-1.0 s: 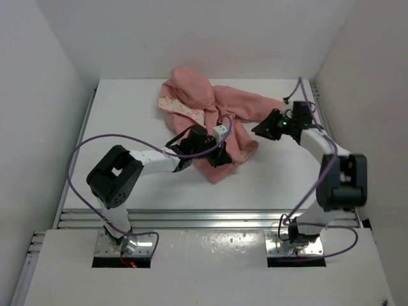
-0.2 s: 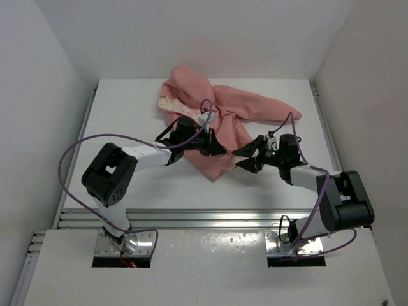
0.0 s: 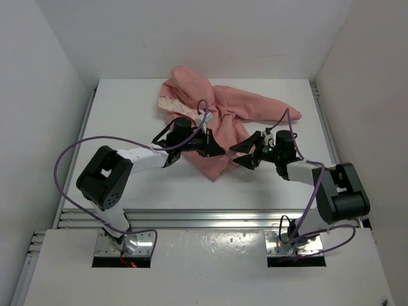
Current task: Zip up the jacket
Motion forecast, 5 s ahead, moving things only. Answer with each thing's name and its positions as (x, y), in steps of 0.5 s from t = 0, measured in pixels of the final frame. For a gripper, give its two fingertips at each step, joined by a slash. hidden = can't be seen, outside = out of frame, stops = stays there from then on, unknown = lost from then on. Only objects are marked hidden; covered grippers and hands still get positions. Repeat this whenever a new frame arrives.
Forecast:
robot's left gripper: (225, 152)/(225, 152) (222, 155)/(222, 155) (218, 152)/(218, 152) (218, 152)/(218, 152) (218, 152)/(218, 152) (218, 149)/(218, 149) (211, 140)/(211, 140) (215, 143)/(215, 143) (216, 142)/(216, 142) (216, 142)/(216, 142) (211, 139)/(211, 139)
robot's right gripper: (230, 148)/(233, 159) (224, 143)/(226, 151) (224, 151)/(226, 158) (223, 149)/(224, 155) (223, 149)/(223, 150) (227, 152)/(227, 152) (225, 152)/(227, 156) (218, 148)/(221, 153) (217, 148)/(219, 151) (217, 147)/(218, 148) (228, 157)/(228, 157)

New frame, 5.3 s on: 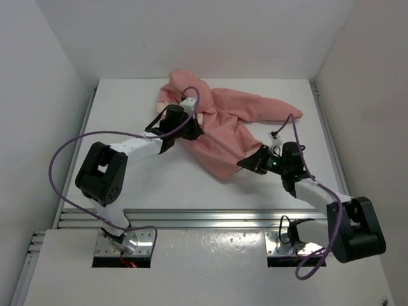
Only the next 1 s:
pink jacket: (221, 122) (224, 128) (226, 132)
robot's left gripper: (201, 131)/(201, 131) (180, 109)/(180, 109) (172, 103)/(172, 103)
robot's right gripper: (238, 163)/(239, 163) (265, 168)/(265, 168) (275, 170)/(275, 170)

